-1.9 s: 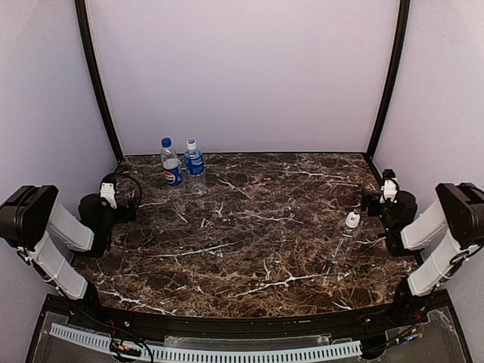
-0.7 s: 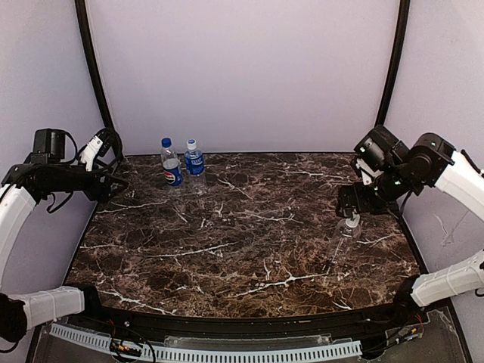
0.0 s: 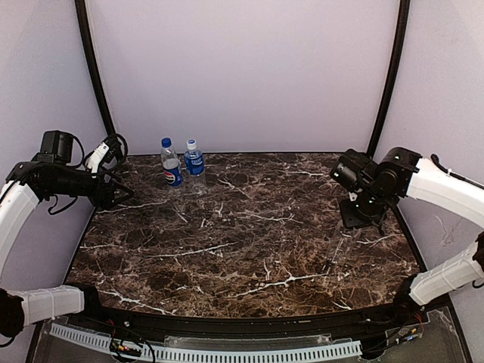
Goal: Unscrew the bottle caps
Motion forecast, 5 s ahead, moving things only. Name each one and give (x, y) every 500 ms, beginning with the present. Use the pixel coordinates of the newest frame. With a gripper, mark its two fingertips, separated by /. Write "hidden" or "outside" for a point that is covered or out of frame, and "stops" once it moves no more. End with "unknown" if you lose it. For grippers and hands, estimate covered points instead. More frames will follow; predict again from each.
clear unlabeled plastic bottle: (343, 242) (326, 239) (253, 219) (197, 202) (194, 193) (188, 175) (187, 175) (185, 175) (185, 183) (187, 187) (182, 170)
white bottle cap: hidden hidden hidden (229, 180) (226, 172) (216, 156) (215, 158) (213, 158) (215, 164) (218, 168) (214, 155)
robot's left gripper: (121, 181)/(133, 194) (125, 185)/(135, 197) (161, 179)/(161, 210) (189, 193)/(187, 226) (189, 193)/(189, 216) (177, 171)/(182, 195) (174, 171)/(179, 195) (174, 170)/(179, 194) (174, 180)/(177, 205) (186, 193)/(184, 217) (175, 169)/(179, 195)
robot's right gripper: (346, 223)/(362, 220) (333, 221)/(343, 219) (246, 188)/(252, 187) (218, 180)/(222, 180) (213, 176)/(225, 177) (221, 159)/(235, 169) (210, 156)/(224, 166) (212, 161)/(217, 165) (212, 174)/(215, 172) (220, 190)/(220, 188) (224, 155)/(240, 153)

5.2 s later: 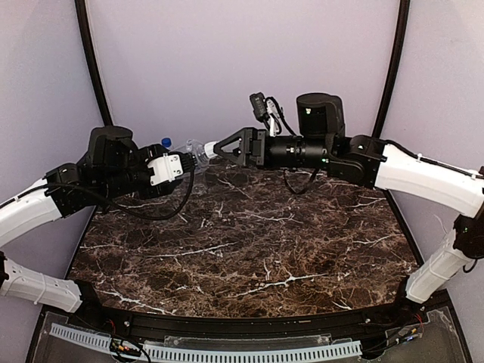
clear unlabeled plastic bottle: (180, 163) (181, 163) (179, 169) (173, 210) (172, 215) (179, 189) (182, 168) (181, 166) (181, 167) (177, 186) (169, 219)
white bottle cap: (212, 150) (213, 151) (211, 158) (207, 201) (207, 209) (212, 178) (213, 153) (213, 152) (212, 154) (209, 177) (204, 215)
robot's left gripper: (173, 154)/(179, 179) (173, 152)/(179, 177) (173, 160)/(178, 186) (176, 215)/(170, 242) (176, 217)/(169, 244) (179, 176)/(182, 202) (173, 155)/(180, 179) (173, 156)/(180, 180) (174, 155)/(181, 179) (175, 188)/(175, 215) (174, 217)/(168, 243)
robot's right gripper: (215, 149)/(233, 153) (207, 149)/(217, 152) (206, 162)/(211, 160) (204, 221)/(200, 206) (207, 222)/(200, 209) (229, 170)/(247, 121) (218, 139)/(244, 147) (207, 143)/(222, 151) (209, 150)/(216, 153) (203, 189)/(207, 180) (206, 224)/(198, 213)

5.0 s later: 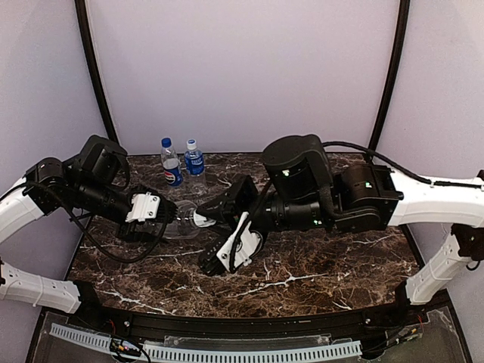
clear unlabeled plastic bottle: (169, 221) (169, 217) (178, 188) (181, 173) (181, 172) (179, 179) (175, 196) (169, 222) (169, 222) (174, 212) (181, 188)
white bottle cap: (203, 218) (203, 214) (211, 177) (214, 160) (214, 160) (213, 168) (210, 188) (205, 220) (205, 219) (210, 205) (216, 176)
robot's left gripper: (174, 217)/(168, 243) (173, 213)/(168, 239) (180, 179)/(182, 205) (178, 164)/(184, 189) (178, 163)/(184, 189) (178, 165)/(184, 190) (179, 190)/(179, 216) (178, 218)/(171, 244) (177, 217)/(170, 243) (180, 213)/(175, 240) (182, 177)/(186, 203)
robot's right gripper: (206, 224)/(198, 213) (204, 214)/(188, 202) (222, 195)/(233, 133) (216, 141)/(242, 147) (210, 153)/(224, 158) (211, 158)/(220, 161) (207, 193)/(211, 182) (210, 231)/(201, 219) (210, 225)/(199, 219) (219, 226)/(191, 193) (225, 158)/(248, 116)

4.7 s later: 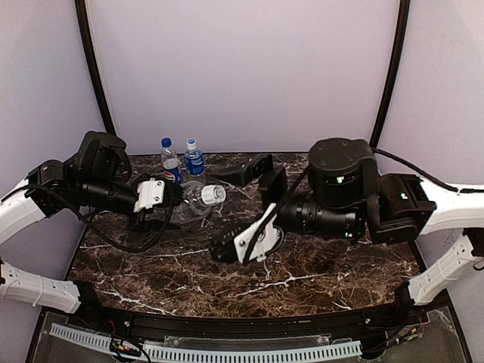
clear unlabeled plastic bottle: (178, 204) (184, 174) (183, 172) (183, 172) (178, 196) (173, 215) (171, 223) (173, 223) (177, 220) (183, 216) (185, 208)
white bottle cap: (213, 194) (219, 161) (216, 158) (216, 160) (213, 187) (209, 211) (208, 221) (212, 222) (217, 221) (249, 162) (333, 182)
robot's left gripper: (182, 200)/(180, 227) (181, 169)/(186, 194) (180, 164)/(186, 189) (180, 165)/(185, 190) (179, 179)/(181, 205) (182, 214)/(176, 240) (180, 215)/(174, 241) (184, 216)/(177, 242) (183, 213)/(177, 239) (181, 209)/(177, 234) (181, 202)/(179, 228)
robot's right gripper: (226, 224)/(214, 172) (225, 121)/(251, 120) (207, 152)/(226, 157) (216, 157)/(221, 158) (211, 179)/(215, 172) (213, 227)/(208, 214) (214, 225)/(205, 219) (218, 230)/(210, 224) (223, 228)/(216, 219) (243, 174)/(244, 160) (333, 175)/(339, 174)

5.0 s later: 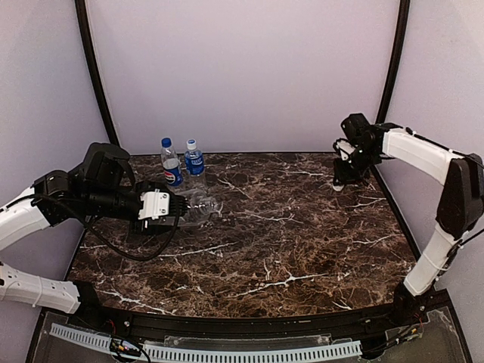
clear unlabeled plastic bottle: (185, 208) (185, 208) (185, 208) (185, 206) (185, 200) (186, 198) (185, 197) (219, 208) (282, 196) (330, 179) (344, 179)
white bottle cap: (338, 185) (353, 224) (352, 223) (352, 223) (352, 223) hidden hidden (352, 223) stops
robot's left gripper: (180, 201)/(179, 227) (179, 201)/(178, 227) (179, 201)/(178, 227) (180, 201)/(178, 227) (184, 196)/(183, 223) (186, 196)/(185, 223) (185, 196)/(184, 222) (182, 180)/(183, 225) (179, 180)/(180, 225) (177, 181)/(180, 226) (169, 165)/(181, 206)
robot's right gripper: (335, 184)/(342, 183) (351, 223)/(357, 223) (343, 222)/(369, 222) (293, 162)/(311, 154) (249, 208)/(242, 161) (210, 199)/(209, 167) (204, 191)/(204, 178) (220, 189)/(219, 178) (271, 196)/(272, 188) (333, 151)/(340, 150) (345, 161)/(352, 161)

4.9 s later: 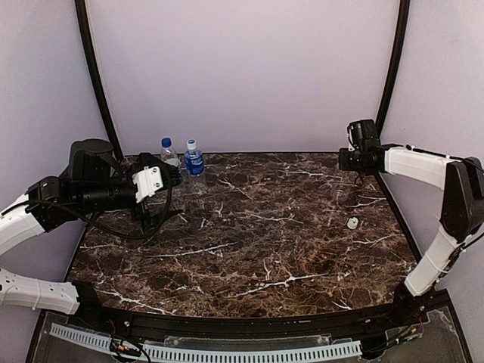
Pepsi bottle with blue cap: (172, 166) (172, 166) (172, 166) (172, 166) (172, 166) (172, 166) (172, 166) (158, 154) (161, 155) (173, 168) (185, 171)
robot's left gripper: (171, 167)/(181, 209) (168, 162)/(180, 203) (166, 160)/(180, 200) (135, 127)/(155, 141) (156, 136)/(175, 144) (160, 137)/(173, 142) (164, 139)/(172, 142) (158, 133)/(165, 136) (147, 106)/(148, 120) (167, 136)/(166, 150) (165, 119)/(163, 153)
robot's right gripper: (345, 160)/(351, 160) (338, 163)/(359, 163) (337, 142)/(364, 139) (291, 124)/(306, 111) (273, 144)/(284, 125) (272, 149)/(283, 129) (276, 151)/(288, 130) (278, 151)/(290, 130) (222, 181)/(232, 146) (178, 206)/(186, 170) (181, 198)/(186, 180)

